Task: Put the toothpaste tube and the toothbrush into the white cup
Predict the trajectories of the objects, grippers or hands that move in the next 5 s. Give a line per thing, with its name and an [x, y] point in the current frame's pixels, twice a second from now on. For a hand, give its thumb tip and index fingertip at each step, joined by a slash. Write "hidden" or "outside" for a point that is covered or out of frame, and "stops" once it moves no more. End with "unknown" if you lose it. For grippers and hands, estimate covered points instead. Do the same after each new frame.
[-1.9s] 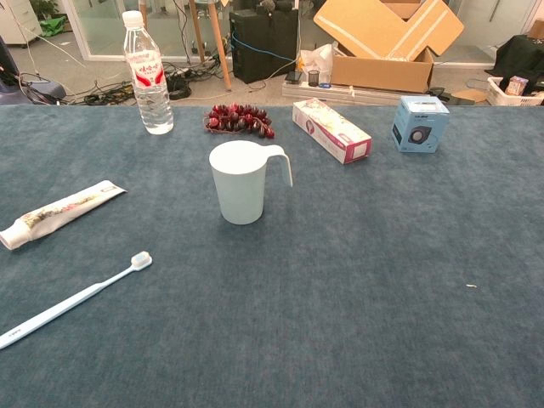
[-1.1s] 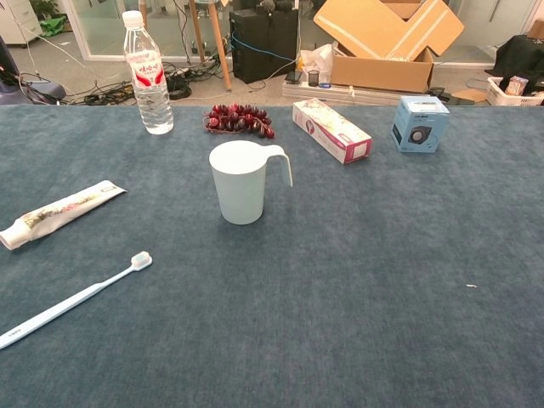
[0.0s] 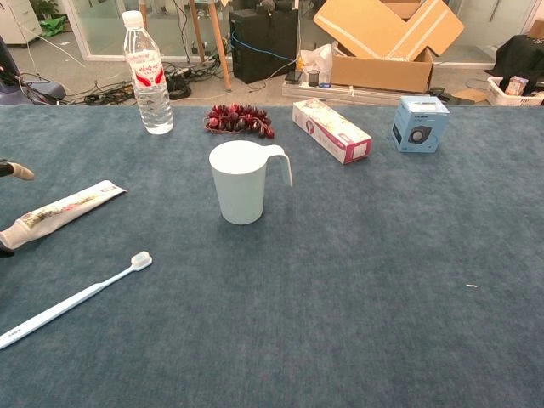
white toothpaste tube: [60, 213] [60, 213] [60, 213] [59, 213] [56, 211] [48, 209] [48, 205] [54, 202] stops
five-fingered robot hand: [14, 253]/[32, 177] [28, 240]/[41, 168] [31, 242]/[44, 171] [28, 243]/[39, 172] [22, 238]/[35, 167] [15, 232]/[27, 160] [16, 221]/[26, 150] [30, 221]/[38, 152] [51, 219]/[52, 164] [39, 224]/[34, 190] [40, 224]/[31, 197]

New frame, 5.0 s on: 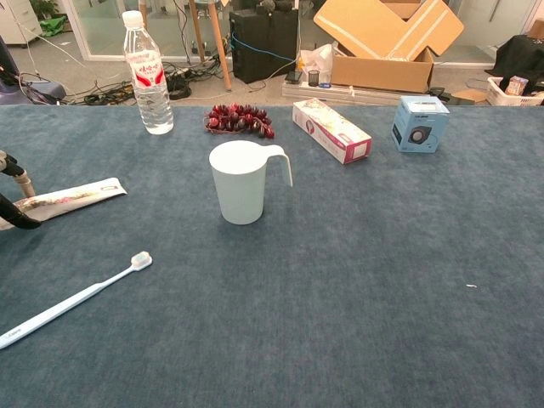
white toothpaste tube: [58, 202] [58, 202] [62, 201] [63, 199] [60, 189] [60, 173] [63, 159] [71, 148] [86, 103] [113, 76] [160, 87]
five-fingered robot hand: [40, 224]/[31, 197] [42, 217]/[33, 197] [44, 217]/[31, 200] [46, 213]/[33, 196] [45, 198]/[31, 179] [54, 177]/[42, 158] [67, 156]/[56, 137] [81, 142]/[68, 122] [98, 99]/[84, 78] [122, 60]/[107, 41] [170, 73]/[156, 53]

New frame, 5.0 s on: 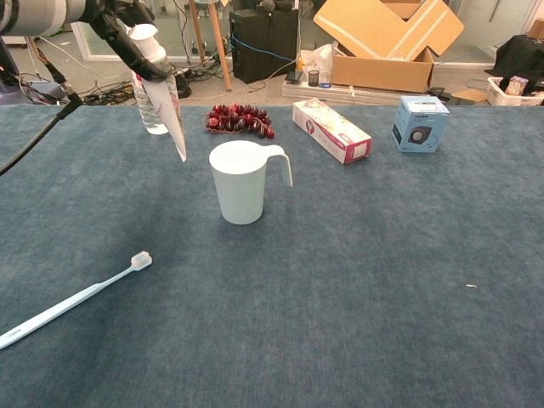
white toothpaste tube: [160, 87] [176, 80] [200, 78] [206, 56] [235, 57] [246, 71] [240, 84] [228, 106] [219, 131] [216, 146] [222, 155]
five-fingered robot hand: [170, 73]/[156, 53] [185, 66]/[174, 47] [208, 65]/[201, 46] [216, 41]/[209, 23] [243, 40]/[236, 22] [257, 56]/[250, 37] [247, 71]/[241, 51] [236, 94]/[230, 73] [226, 118]/[220, 94] [220, 131]/[214, 107] [227, 142]/[222, 118]

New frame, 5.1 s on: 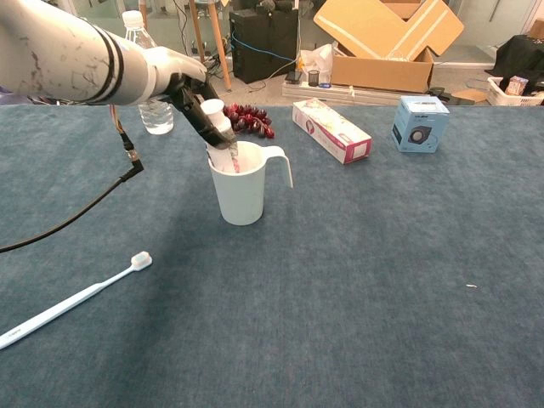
five-fingered robot hand: [230, 145]/[224, 120] [236, 146]/[233, 121] [227, 133]/[230, 108] [228, 122]/[235, 94] [227, 136]/[234, 84] [211, 131]/[221, 74] [144, 127]/[168, 59] [82, 156]/[122, 75] [51, 199]/[96, 109] [52, 239]/[92, 144] [66, 265]/[93, 189]

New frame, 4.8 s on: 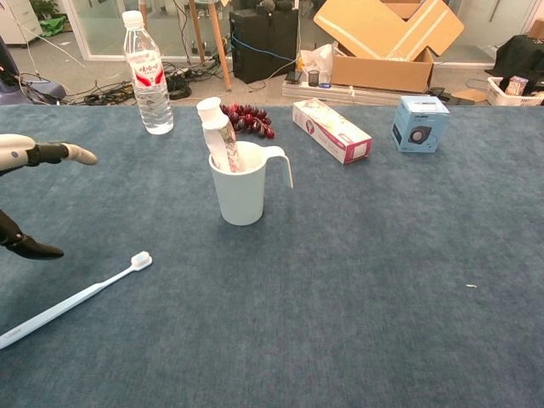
five-fingered robot hand: [64, 254]/[96, 161] [69, 282]/[88, 230] [67, 307]/[94, 216] [62, 323]/[92, 230] [56, 324]/[85, 233] [51, 323]/[78, 235] [51, 323]/[78, 234] [50, 317]/[75, 230] [48, 306]/[69, 221] [59, 310]/[73, 253] [71, 313]/[80, 270]

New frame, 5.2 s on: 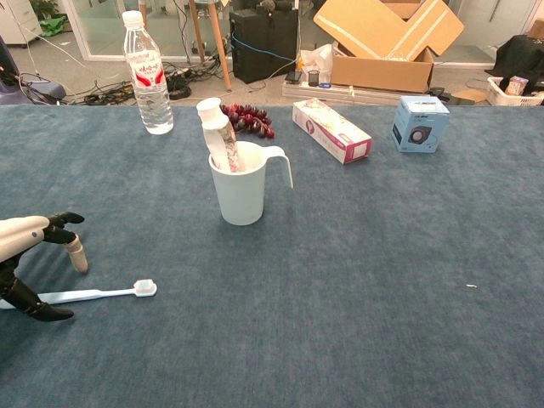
light blue toothbrush: [71, 296] [71, 296] [71, 296] [71, 296] [71, 297] [71, 296] [70, 297] [71, 295] [77, 269] [107, 186] [137, 130]
five-fingered robot hand: [74, 314]/[83, 271] [79, 305]/[84, 277] [79, 303]/[82, 285] [77, 304]/[79, 286] [79, 304]/[73, 291] [79, 303]/[69, 293] [77, 304]/[66, 294] [78, 303]/[67, 292] [82, 277]/[72, 267] [110, 195]/[99, 185] [139, 139]/[127, 131]

